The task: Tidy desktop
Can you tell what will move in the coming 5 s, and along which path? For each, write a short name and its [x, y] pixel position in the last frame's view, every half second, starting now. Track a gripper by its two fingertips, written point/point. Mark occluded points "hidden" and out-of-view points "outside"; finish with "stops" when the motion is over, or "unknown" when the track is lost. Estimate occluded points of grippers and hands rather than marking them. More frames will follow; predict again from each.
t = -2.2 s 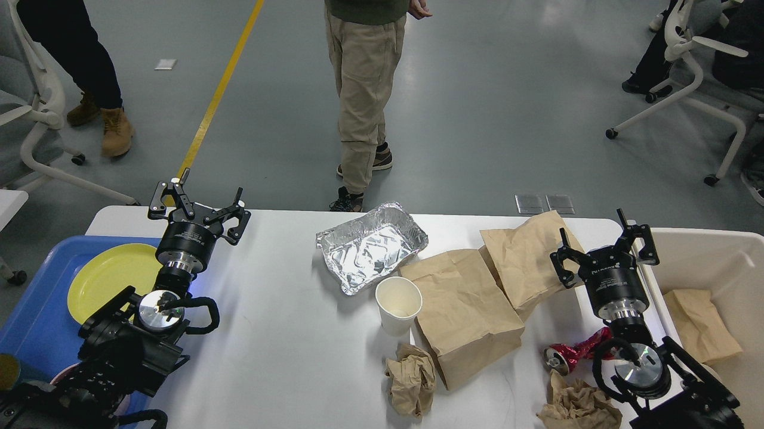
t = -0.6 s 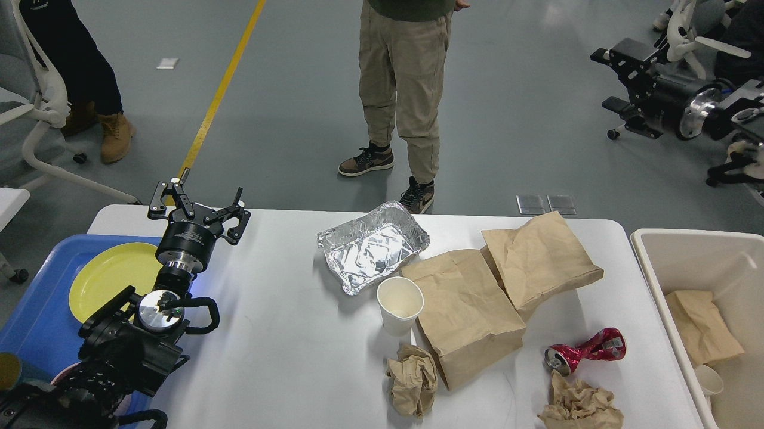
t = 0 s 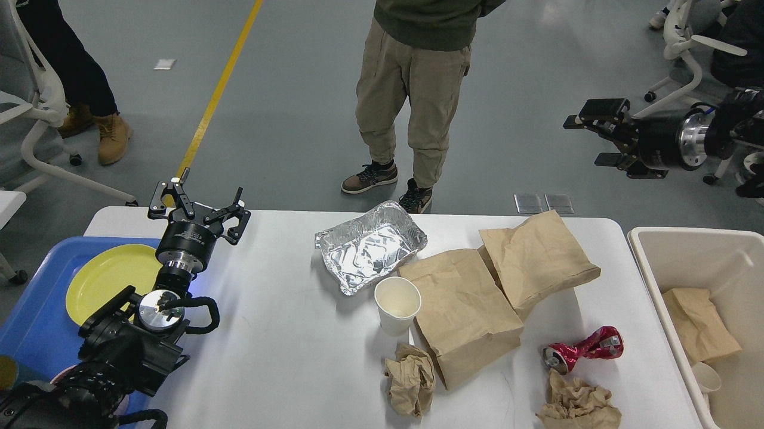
small brown paper bag: [538, 259] [538, 259] [538, 259] [538, 259] [538, 259] [538, 259] [534, 259] [525, 259] [519, 260] [504, 250] [498, 250]
white paper cup: [399, 304] [399, 304] [399, 304] [399, 304] [399, 304] [399, 304] [398, 304] [396, 305] [387, 307] stops
robot's right gripper: [567, 123]/[597, 155] [555, 141]/[586, 177] [551, 153]/[587, 186] [546, 150]/[583, 182] [529, 178]/[573, 200] [518, 199]/[565, 213] [557, 250]/[606, 263] [539, 274]/[579, 299] [535, 280]/[575, 306] [532, 271]/[571, 302] [500, 276]/[525, 306]

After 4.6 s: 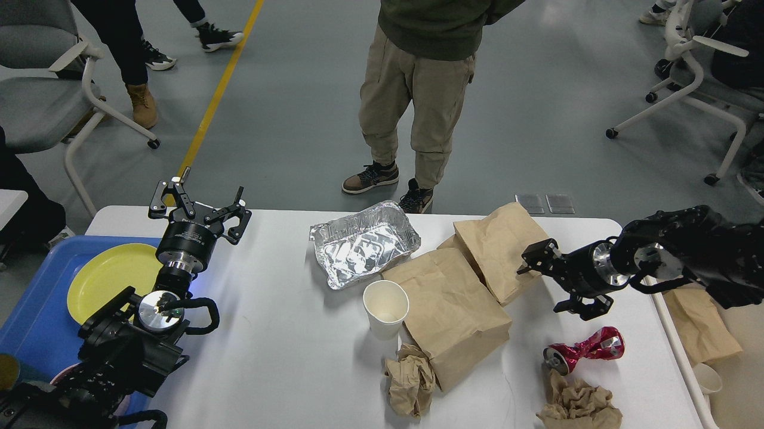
small brown paper bag: [500, 248] [498, 251] [510, 250] [517, 217] [532, 192] [637, 214] [741, 235] [736, 286] [716, 363] stops
robot's right gripper: [521, 272]/[555, 306] [503, 293]/[504, 295] [526, 295]/[526, 295] [561, 196]/[561, 196] [517, 212]/[517, 212] [642, 164]/[642, 164] outside outside [705, 192]/[759, 217] [503, 238]/[558, 248] [496, 309]/[546, 332]

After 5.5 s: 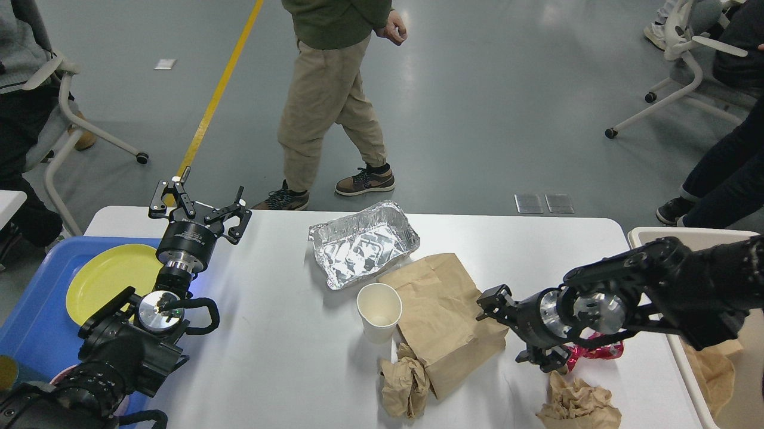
large brown paper bag: [444, 321] [442, 320] [459, 294] [492, 220] [521, 181] [613, 205] [673, 272] [706, 321] [700, 328] stops
robot's right gripper: [483, 319]/[520, 356] [468, 340]/[468, 340] [475, 334]/[475, 334] [544, 205]/[544, 205] [528, 178]/[528, 178] [682, 187]/[682, 187] [745, 269]/outside [734, 272]/outside [653, 169]/[699, 197] [461, 263]/[515, 282] [570, 301]/[626, 314]

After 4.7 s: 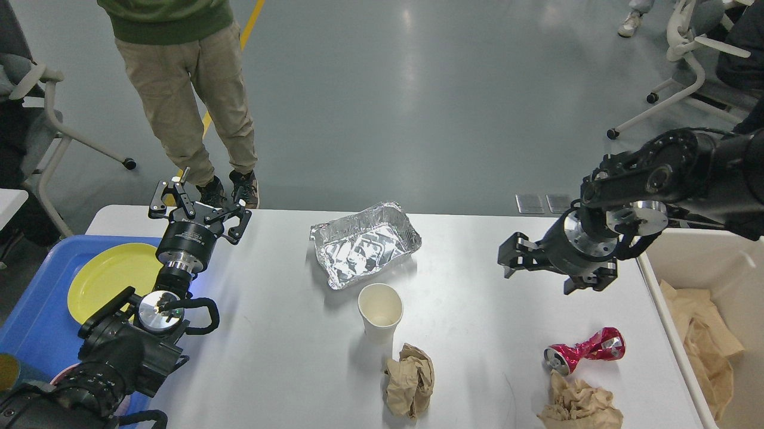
crushed red can: [585, 350] [585, 350] [585, 350] [583, 350] [543, 305] [506, 263] [645, 259] [738, 256] [712, 308] [706, 301] [705, 302]
robot's right gripper: [497, 277]/[551, 292] [584, 330]/[637, 350] [592, 350]/[592, 351] [588, 349]/[588, 349] [581, 299]/[581, 299] [503, 263]/[503, 263] [644, 242]/[644, 242] outside [740, 296]/outside [718, 272]/outside [593, 199]/[644, 216]

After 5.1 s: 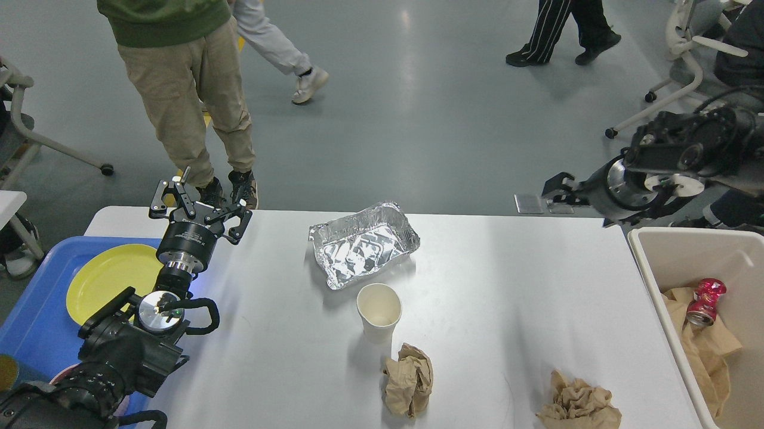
crumpled brown paper: [579, 405] [579, 405] [579, 405] [579, 405] [579, 405] [579, 405] [575, 410] [561, 419] stops
robot's right gripper: [548, 208]/[599, 224] [483, 284]/[537, 294] [515, 279]/[569, 295] [576, 287]/[631, 306] [603, 354]/[660, 375] [613, 400]/[674, 428] [594, 421]/outside outside [564, 423]/outside outside [575, 425]/[575, 425]

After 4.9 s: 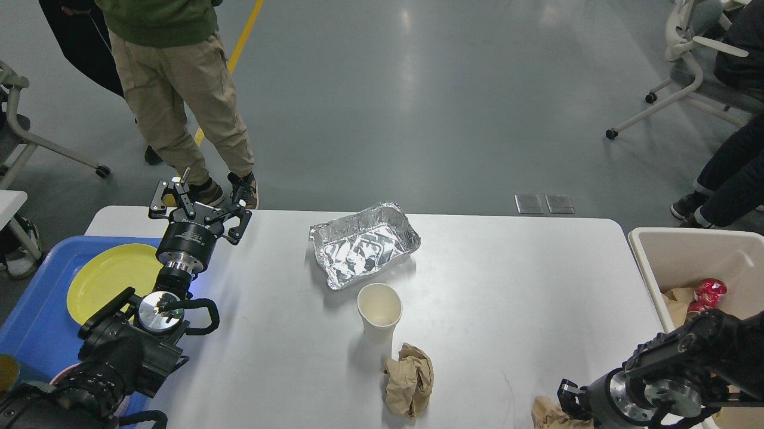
crumpled brown paper: [562, 418] [556, 392] [515, 258] [595, 256] [748, 297] [741, 307] [735, 312] [735, 317] hidden hidden hidden
robot's right gripper: [575, 427]/[575, 427] [575, 377]/[575, 377] [528, 242]/[528, 242] [600, 236]/[600, 236] outside [757, 274]/outside [724, 260]/outside [587, 226]/[633, 251] [469, 291]/[516, 312] [432, 238]/[459, 274] [385, 246]/[410, 282]

